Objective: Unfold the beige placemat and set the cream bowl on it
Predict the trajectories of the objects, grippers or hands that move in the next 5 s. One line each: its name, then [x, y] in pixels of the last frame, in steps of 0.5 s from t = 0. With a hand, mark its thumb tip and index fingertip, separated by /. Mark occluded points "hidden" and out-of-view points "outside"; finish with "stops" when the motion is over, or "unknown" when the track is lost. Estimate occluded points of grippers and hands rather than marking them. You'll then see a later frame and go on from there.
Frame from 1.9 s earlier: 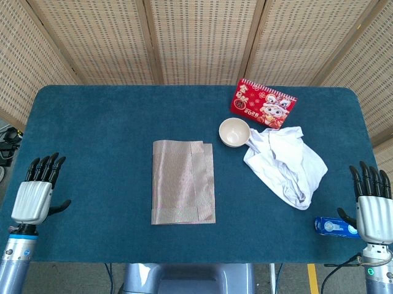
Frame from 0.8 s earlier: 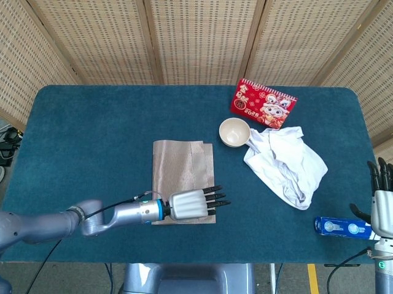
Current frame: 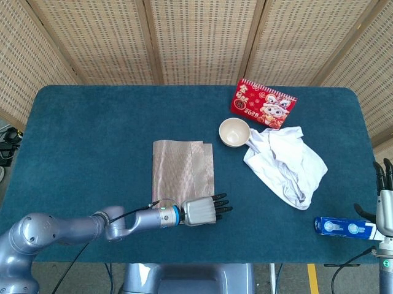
beige placemat: [183, 182] [183, 182] [182, 182] [181, 181] [181, 181] [180, 181] [180, 181] [180, 181] [180, 180] [166, 179] [149, 179]
left robot hand: [212, 217]/[232, 208] [213, 219]/[224, 219] [212, 220]/[223, 219] [210, 219]/[221, 219] [209, 219]/[220, 219] [207, 220]/[217, 220] [205, 218]/[214, 218] [203, 215]/[212, 215] [194, 201]/[202, 198] [121, 185]/[125, 178] [85, 196]/[91, 180]
right robot hand: [354, 205]/[374, 162] [355, 205]/[375, 162] [355, 205]/[375, 162] [354, 205]/[374, 162] [354, 205]/[373, 162] [353, 205]/[373, 162] [353, 205]/[373, 162] [353, 205]/[372, 163] [349, 206]/[367, 163] [340, 208]/[355, 165] [333, 210]/[345, 166]

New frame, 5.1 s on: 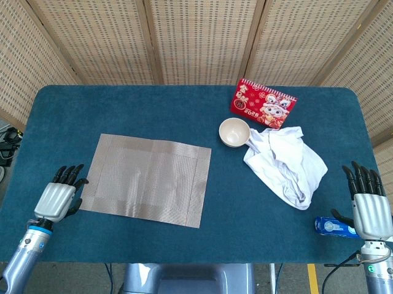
left robot hand: [81, 200]/[87, 181] [77, 196]/[69, 153] [65, 196]/[56, 151] [66, 198]/[57, 153] [67, 198]/[59, 153] [66, 197]/[58, 152] [66, 197]/[57, 151] [66, 196]/[57, 151] [66, 196]/[58, 151] stops
right robot hand: [332, 210]/[343, 166] [317, 213]/[319, 168] [264, 217]/[243, 187] [200, 229]/[181, 216] [193, 226]/[175, 216] [191, 224]/[175, 214] [187, 221]/[173, 211] [186, 218]/[171, 207] [186, 219]/[173, 209] [188, 220]/[177, 213] [189, 221]/[181, 214]

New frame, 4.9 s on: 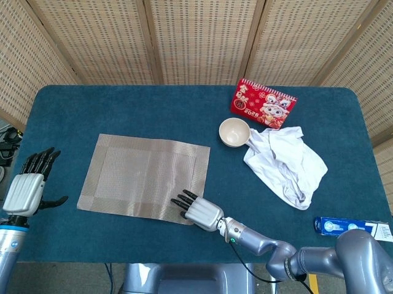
beige placemat: [144, 178] [144, 178] [144, 178] [145, 178] [151, 181] [168, 190] [182, 196] [190, 199] stops
left robot hand: [68, 197]/[60, 151] [69, 197]/[62, 151] [69, 197]/[62, 152] [69, 197]/[62, 152] [70, 198]/[63, 152] [73, 200]/[67, 154] [74, 201]/[70, 155] [75, 201]/[71, 156] [74, 201]/[70, 156] [70, 198]/[64, 153] [68, 196]/[60, 151]
right robot hand: [189, 221]/[181, 214] [189, 220]/[182, 215] [189, 220]/[183, 215] [189, 219]/[184, 215] [197, 221]/[192, 217] [220, 225]/[214, 222] [239, 226]/[233, 222] [248, 227]/[242, 223] [248, 225]/[227, 208] [247, 183]/[228, 155] [234, 160]/[223, 134]

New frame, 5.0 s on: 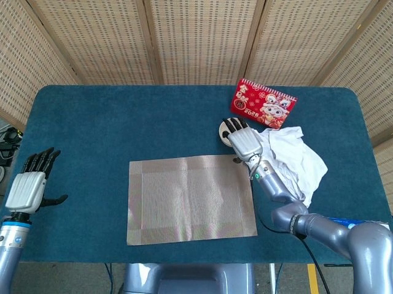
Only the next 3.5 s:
cream bowl: [235, 132] [235, 132] [233, 129] [216, 155] [200, 180] [190, 195] [192, 193] [192, 192]
left robot hand: [68, 196]/[60, 151] [67, 195]/[60, 151] [68, 195]/[60, 150] [70, 197]/[64, 152] [71, 199]/[65, 153] [70, 198]/[64, 153] [70, 198]/[64, 153] [68, 204]/[62, 159]
right robot hand: [234, 160]/[223, 134] [238, 151]/[232, 136] [239, 145]/[235, 137] [224, 167]/[218, 159] [208, 190]/[202, 182] [199, 207]/[191, 197] [209, 205]/[185, 183] [268, 191]/[244, 155]

